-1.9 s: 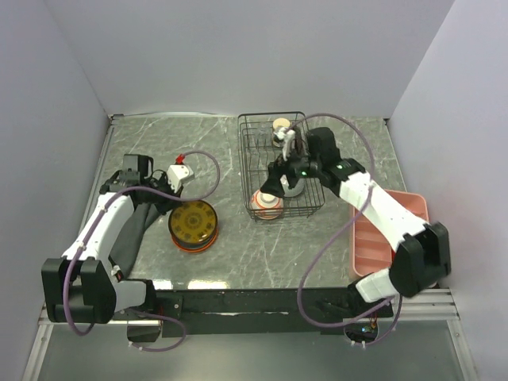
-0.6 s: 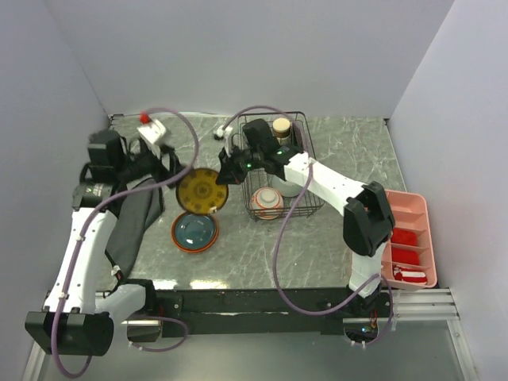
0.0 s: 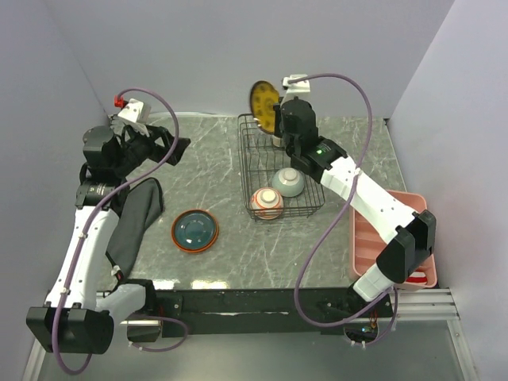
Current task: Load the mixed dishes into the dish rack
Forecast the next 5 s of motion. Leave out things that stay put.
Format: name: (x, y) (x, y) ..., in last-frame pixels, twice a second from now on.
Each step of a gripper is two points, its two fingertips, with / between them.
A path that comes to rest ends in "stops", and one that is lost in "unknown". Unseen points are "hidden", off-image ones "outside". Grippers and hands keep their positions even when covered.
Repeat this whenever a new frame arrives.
yellow patterned plate: (265, 107) hidden hidden hidden hidden (272, 148) stops
dark teal plate: (194, 229) (194, 229) (194, 229) (194, 229) (194, 229) (194, 229) (194, 229) (194, 229) (198, 223) (198, 220) (201, 216)
robot's left gripper: (166, 129)/(189, 139) (164, 131)/(188, 140) (161, 134)/(186, 145) (159, 139)/(185, 150) (163, 153)/(188, 164) (172, 192)/(192, 203) (175, 213)/(191, 225) (180, 212)/(189, 221) (191, 204)/(191, 204) stops
robot's right gripper: (282, 114)/(283, 114) (294, 130)/(295, 130) (291, 140)/(292, 140) (290, 140)/(291, 140) (281, 145)/(291, 145) (265, 129)/(291, 129) (270, 164)/(295, 156) (277, 164)/(301, 157) (279, 167)/(303, 161) (264, 178)/(282, 167) (231, 203)/(231, 190)

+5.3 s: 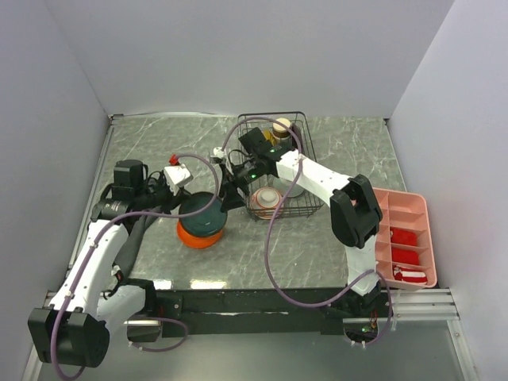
dark teal plate: (202, 214) (203, 207) (218, 184) (251, 148) (267, 125) (260, 125) hidden hidden hidden hidden (271, 150)
robot's left gripper: (191, 196)/(191, 196) (192, 190)/(192, 190) (178, 132)/(197, 152) (162, 135)/(189, 142) (158, 157)/(184, 157) (150, 152)/(178, 152) (149, 156)/(176, 155) (148, 158)/(174, 155) (148, 157)/(175, 155) (154, 163)/(180, 161) (178, 191)/(196, 201)
robot's right gripper: (221, 210)/(219, 197) (216, 197)/(216, 197) (228, 169)/(229, 168) (271, 134)/(273, 133) (288, 133)/(290, 133) (266, 138)/(268, 137) (273, 140)/(275, 140) (277, 135)/(280, 135) (277, 141)/(279, 141) (269, 148)/(281, 146) (267, 136)/(297, 133)

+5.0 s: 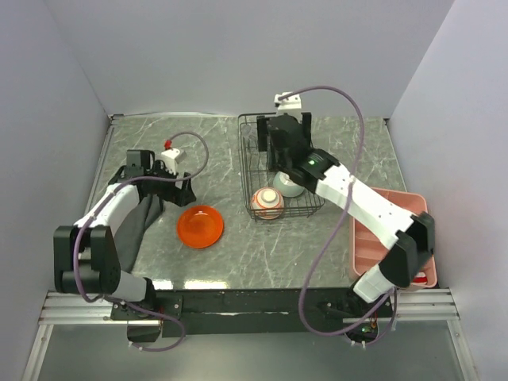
robot's left gripper: (177, 189)/(195, 199) (184, 199)/(199, 211) (186, 193)/(203, 204) (192, 182)/(210, 190) (187, 181)/(205, 188) (187, 183)/(205, 189) (184, 184)/(202, 189) (182, 182)/(201, 187) (181, 183)/(200, 187) stops
robot's right gripper: (267, 134)/(296, 132) (268, 136)/(268, 136) (245, 128)/(245, 128) (241, 124)/(241, 124) (248, 127)/(248, 127) (256, 128)/(256, 128) (250, 129)/(250, 129) (251, 126)/(251, 126) (246, 131)/(246, 131) (260, 130)/(260, 130) (246, 134)/(246, 134)

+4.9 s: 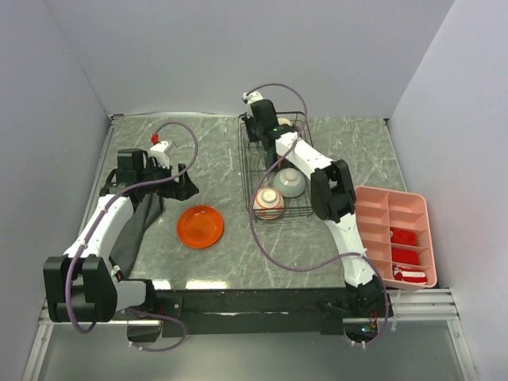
orange plate: (200, 226) (200, 226) (200, 226) (200, 226) (200, 226) (200, 226) (201, 229) (207, 223) (215, 201) (221, 190) (225, 190)
robot's left gripper: (179, 184)/(198, 190) (179, 185)/(198, 190) (179, 186)/(199, 190) (180, 185)/(199, 189) (178, 186)/(197, 191) (176, 201)/(192, 208) (186, 216)/(187, 217) (192, 204)/(192, 204) (201, 186)/(201, 186) (207, 177)/(207, 177) (210, 176)/(210, 176)
robot's right gripper: (250, 133)/(250, 133) (242, 132)/(242, 132) (246, 130)/(246, 130) (258, 125)/(258, 125) (231, 111)/(243, 107) (247, 114)/(261, 107) (267, 154)/(280, 148) (269, 171)/(276, 165) (249, 178)/(255, 171) (235, 179)/(245, 171) (239, 173)/(244, 170)

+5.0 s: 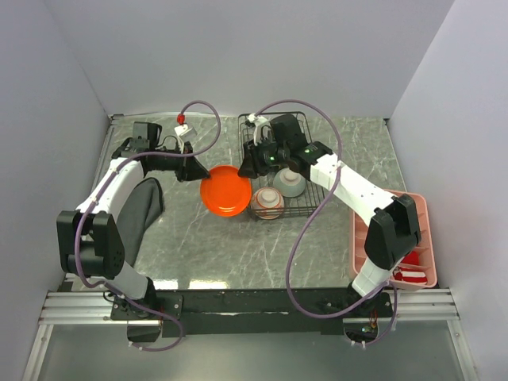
orange plate: (225, 190) (226, 186) (232, 163) (245, 143) hidden (257, 138) (259, 136) (258, 139) (256, 144) (254, 149) (254, 149)
robot's left gripper: (210, 176)/(210, 176) (211, 173)/(211, 173) (190, 147)/(208, 154) (167, 143)/(192, 146) (165, 145)/(190, 147) (164, 147)/(189, 149) (166, 149)/(191, 150) (168, 151)/(192, 152) (168, 151)/(192, 152) (170, 152)/(193, 153) (173, 153)/(197, 154)
robot's right gripper: (239, 173)/(244, 170) (239, 174)/(240, 173) (248, 151)/(248, 151) (262, 129)/(262, 129) (269, 129)/(269, 129) (265, 132)/(265, 132) (269, 130)/(269, 130) (267, 135)/(267, 135) (258, 138)/(269, 136) (275, 129)/(304, 125) (321, 146)/(350, 146)

